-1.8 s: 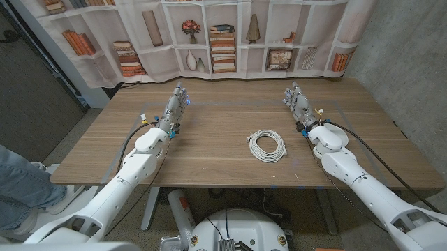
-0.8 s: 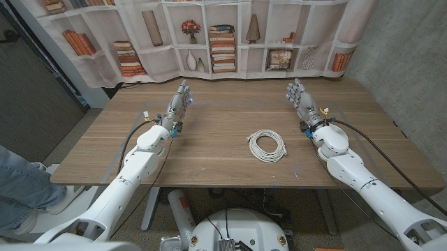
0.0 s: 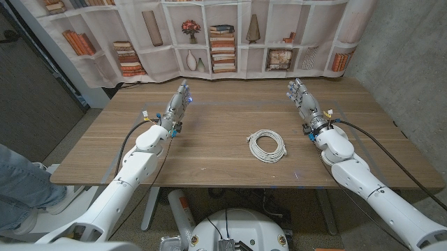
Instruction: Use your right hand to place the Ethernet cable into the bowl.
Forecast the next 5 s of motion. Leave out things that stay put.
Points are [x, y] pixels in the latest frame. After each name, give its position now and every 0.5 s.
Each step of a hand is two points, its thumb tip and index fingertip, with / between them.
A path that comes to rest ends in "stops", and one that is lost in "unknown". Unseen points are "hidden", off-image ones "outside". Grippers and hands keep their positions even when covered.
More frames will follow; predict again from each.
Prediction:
right robot hand: [300, 86]/[297, 79] [296, 87]/[294, 80] [291, 88]/[290, 82] [287, 90]/[285, 84] [285, 91]/[283, 85] [282, 93]/[281, 85] [280, 97]/[281, 87] [281, 101]/[282, 90] [280, 104]/[283, 92] [277, 107]/[281, 94] [275, 110]/[279, 96]

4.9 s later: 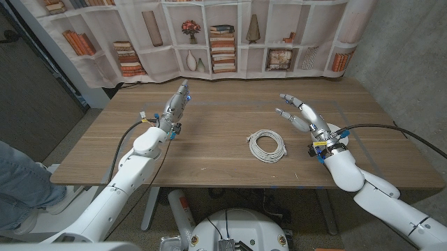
right robot hand: [276, 109]/[280, 96] [273, 112]/[277, 97] [270, 115]/[274, 100] [267, 118]/[271, 102] [265, 120]/[269, 105] [264, 123]/[267, 109] [264, 125]/[266, 112] [265, 127]/[267, 113] stops

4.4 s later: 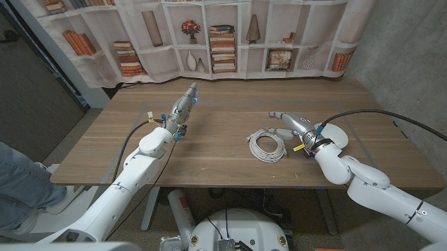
right robot hand: [263, 129]/[268, 115] [263, 130]/[268, 116] [263, 130]/[268, 116] [264, 131]/[268, 117] [265, 132]/[269, 119] [267, 134]/[269, 121] [268, 135]/[271, 124] [268, 137]/[272, 127] [269, 138]/[272, 129] [270, 138]/[273, 131] [271, 138]/[274, 132]

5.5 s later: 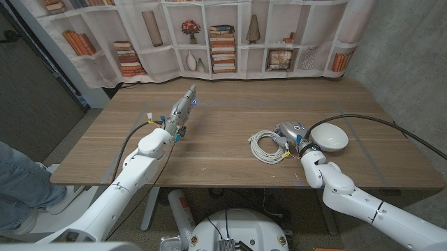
coiled white Ethernet cable: [268, 147] [268, 146] [269, 144] [268, 142] [268, 140] [269, 137] [271, 133] [274, 130] [277, 126] [280, 123] [285, 120]
left robot hand: [190, 91]/[194, 84] [191, 91]/[195, 84] [191, 90]/[196, 84] [191, 89]/[196, 83] [191, 88]/[196, 82] [191, 87]/[195, 80] [191, 86]/[196, 79] [193, 86]/[198, 79] [194, 86]/[200, 79] stops
right robot hand: [272, 138]/[275, 132] [273, 136]/[275, 130] [273, 133]/[276, 126] [273, 130]/[276, 124] [272, 127]/[276, 121] [273, 123]/[276, 117] [276, 120]/[278, 113] [280, 116]/[282, 110] [283, 113]/[285, 107] [287, 110]/[290, 104] [292, 106]/[294, 101]

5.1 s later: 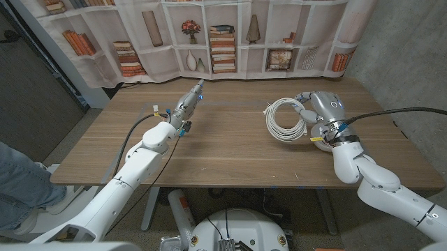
coiled white Ethernet cable: [286, 119] [291, 117] [297, 116] [303, 115] [308, 114] [314, 112] [320, 112] [327, 114] [332, 117] [336, 121] [336, 124]
left robot hand: [197, 86]/[203, 79] [198, 87]/[204, 80] [197, 88]/[204, 81] [197, 88]/[203, 81] [196, 88]/[203, 81] [195, 88]/[202, 81] [196, 87]/[203, 81] [200, 87]/[207, 80] [202, 86]/[209, 79] stops
right robot hand: [293, 105]/[295, 100] [299, 103]/[301, 97] [306, 102]/[307, 96] [311, 101]/[313, 94] [316, 99]/[319, 93] [323, 98]/[325, 92] [330, 98]/[332, 92] [337, 102]/[339, 95] [342, 105]/[345, 98] [345, 108]/[348, 102] [345, 112]/[348, 105]

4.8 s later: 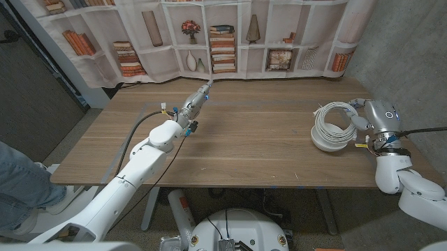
right robot hand: [346, 110]/[349, 104] [344, 114]/[347, 107] [343, 116]/[346, 110] [343, 116]/[345, 110] [343, 116]/[344, 109] [341, 117]/[343, 105] [340, 116]/[344, 103] [339, 114]/[345, 102] [337, 111]/[343, 99] [333, 107]/[339, 94] [330, 101]/[335, 88]

